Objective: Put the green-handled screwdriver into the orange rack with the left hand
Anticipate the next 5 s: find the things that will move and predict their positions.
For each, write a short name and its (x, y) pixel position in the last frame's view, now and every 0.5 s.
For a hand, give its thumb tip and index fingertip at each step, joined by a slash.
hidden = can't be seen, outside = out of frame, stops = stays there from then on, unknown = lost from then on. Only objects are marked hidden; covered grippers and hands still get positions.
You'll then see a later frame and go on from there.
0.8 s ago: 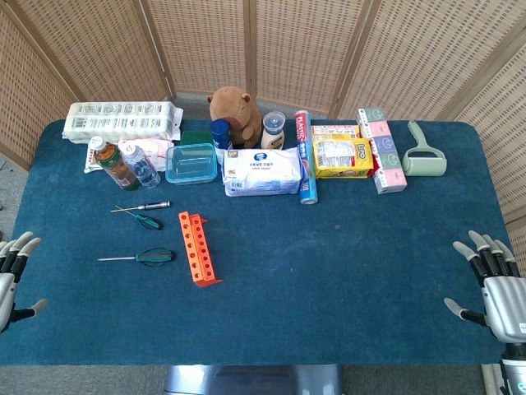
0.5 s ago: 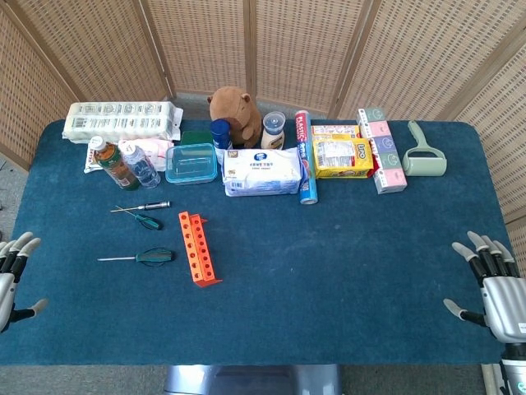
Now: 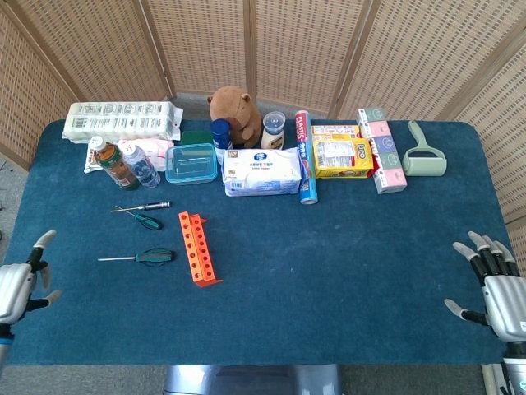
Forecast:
large green-handled screwdriver: (145, 258) (145, 258) (145, 258) (145, 258) (142, 258) (138, 259) (124, 255) (114, 251) (130, 251) (154, 270) (166, 281)
left robot hand: (60, 293)/(54, 233) (112, 278)/(121, 238) (149, 273)/(159, 239) (158, 269)/(168, 242) (156, 268)/(164, 247) (152, 266)/(160, 250) (134, 259)/(143, 243) (120, 255)/(130, 237) (128, 258)/(138, 238) (143, 280)/(155, 259) (154, 291)/(166, 271)
right robot hand: (445, 300)/(455, 244) (450, 302)/(459, 244) (451, 302)/(462, 244) (453, 302)/(464, 244) (454, 302)/(466, 244) (455, 303)/(467, 244) (453, 303)/(464, 245) stops

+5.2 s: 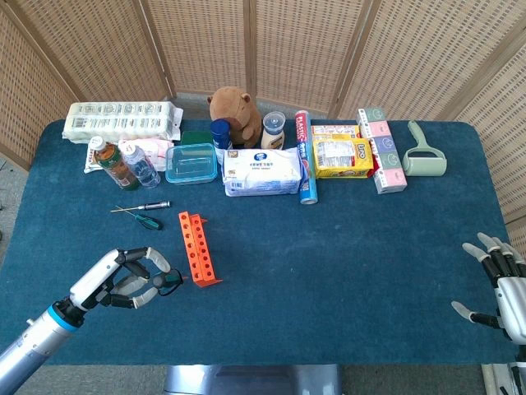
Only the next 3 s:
large green-handled screwdriver: (168, 280) (177, 276) (178, 276) (180, 274) (181, 272) (184, 269) (185, 268)
left robot hand: (157, 290)/(168, 270) (166, 286)/(178, 267) (168, 286)/(180, 267) (169, 283)/(181, 265) (170, 281)/(181, 263) (174, 277)/(184, 259) (176, 276)/(186, 258)

